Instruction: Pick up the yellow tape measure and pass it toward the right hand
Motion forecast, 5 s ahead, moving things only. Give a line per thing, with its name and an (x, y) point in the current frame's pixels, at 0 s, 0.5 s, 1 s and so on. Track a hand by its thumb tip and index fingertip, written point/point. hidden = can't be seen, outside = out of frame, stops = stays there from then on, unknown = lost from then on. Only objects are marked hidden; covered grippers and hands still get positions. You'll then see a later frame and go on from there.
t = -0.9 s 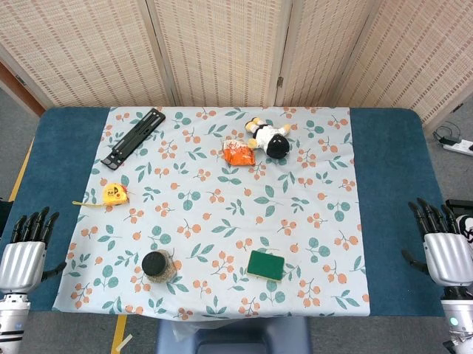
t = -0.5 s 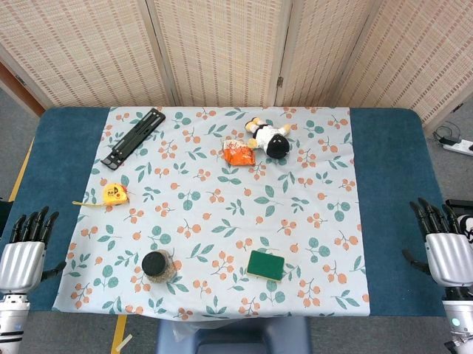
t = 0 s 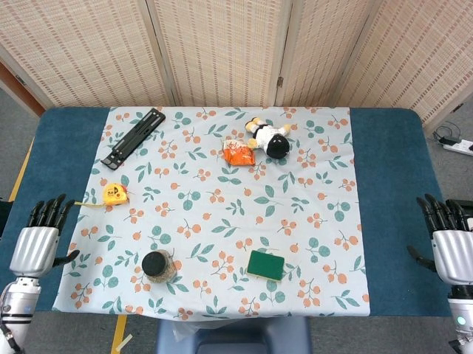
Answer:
yellow tape measure: (115, 194) (115, 194) (115, 194) (115, 194) (115, 194) (117, 194) (143, 192) (181, 193) (198, 192) (206, 192) (212, 194)
left robot hand: (79, 251)/(74, 200) (108, 220)/(110, 173) (119, 212)/(118, 172) (119, 209)/(117, 174) (118, 206)/(117, 179) (120, 205)/(119, 184) (147, 204)/(147, 181) (185, 206)/(186, 180) (203, 205)/(203, 180) (211, 205)/(211, 180) (216, 207)/(216, 181)
right robot hand: (408, 246)/(417, 198) (410, 243)/(419, 194) (410, 243)/(421, 195) (412, 246)/(423, 197) (411, 247)/(422, 198) (412, 248)/(423, 199) (379, 240)/(385, 191) (311, 226)/(313, 176) (268, 216)/(270, 166) (242, 209)/(242, 161) (232, 209)/(231, 161)

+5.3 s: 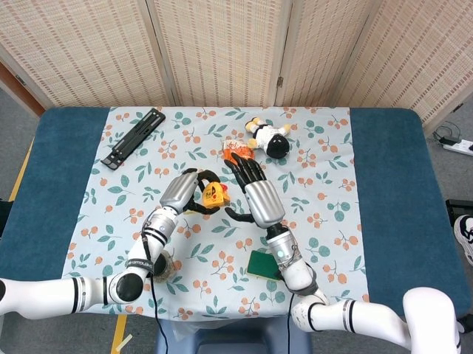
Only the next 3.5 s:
yellow tape measure: (215, 195) (217, 196) (216, 194) (213, 191) (211, 187) (208, 185) (197, 183) (180, 181)
left robot hand: (220, 208)/(220, 182) (222, 209)/(222, 184) (221, 208)/(220, 182) (218, 204)/(217, 178) (216, 200)/(215, 174) (214, 197)/(212, 171) (203, 195)/(201, 170) (185, 194)/(183, 169)
right robot hand: (225, 209)/(225, 160) (225, 207)/(223, 159) (229, 200)/(229, 154) (236, 190)/(234, 158) (236, 188)/(233, 176) (235, 188)/(234, 182) (246, 184)/(246, 181) (267, 178)/(267, 175)

